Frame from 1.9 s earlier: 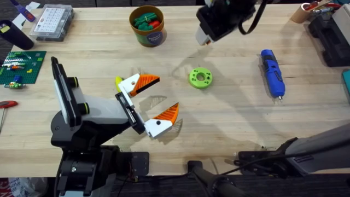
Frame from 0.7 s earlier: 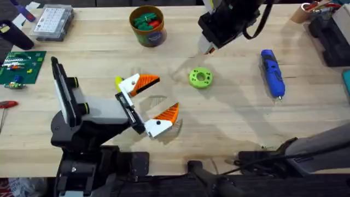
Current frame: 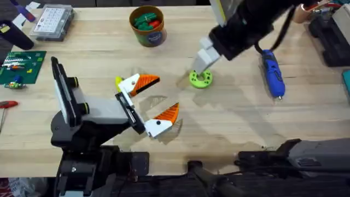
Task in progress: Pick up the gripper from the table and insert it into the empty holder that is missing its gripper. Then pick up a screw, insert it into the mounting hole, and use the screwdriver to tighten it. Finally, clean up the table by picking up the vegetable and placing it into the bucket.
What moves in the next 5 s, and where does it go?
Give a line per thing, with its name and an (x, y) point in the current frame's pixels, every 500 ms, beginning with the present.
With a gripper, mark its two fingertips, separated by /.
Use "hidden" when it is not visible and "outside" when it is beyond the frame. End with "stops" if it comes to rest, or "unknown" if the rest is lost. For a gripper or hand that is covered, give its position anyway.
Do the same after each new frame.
robot's right gripper: (200, 69)/(225, 53) (197, 78)/(220, 65) (194, 79)/(215, 69) (200, 77)/(215, 70) (201, 80)/(213, 75) (205, 79)/(214, 75) (205, 79)/(211, 76) (205, 79)/(210, 77) stops

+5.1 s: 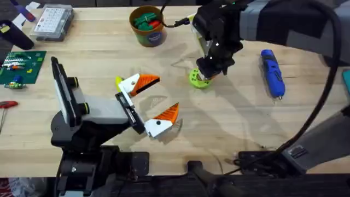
robot's right gripper: (207, 78)/(207, 78) (214, 62)/(214, 62) (219, 35)/(219, 35) (202, 33)/(202, 33) (163, 28)/(163, 28) (138, 51)/(138, 51) (139, 65)/(139, 65) (136, 71)/(136, 71) (133, 75)/(133, 75) (131, 80)/(131, 80) (132, 81)/(132, 81)

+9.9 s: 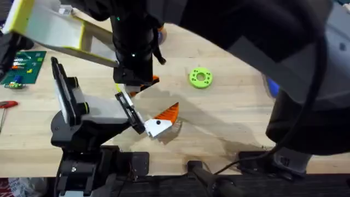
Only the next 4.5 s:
robot's left gripper: (160, 81)/(178, 105) (160, 81)/(178, 105) (160, 81)/(178, 105) (160, 81)/(178, 104) (160, 82)/(178, 105) (160, 82)/(178, 105) (160, 81)/(178, 104) (168, 91)/(168, 91) stops
robot's right gripper: (134, 84)/(134, 84) (134, 84)/(134, 84) (133, 84)/(133, 84) (133, 84)/(133, 84) (133, 94)/(134, 73) (135, 97)/(137, 64) (137, 99)/(140, 66) (160, 78)/(166, 39) (187, 37)/(208, 9) (185, 67)/(203, 45)

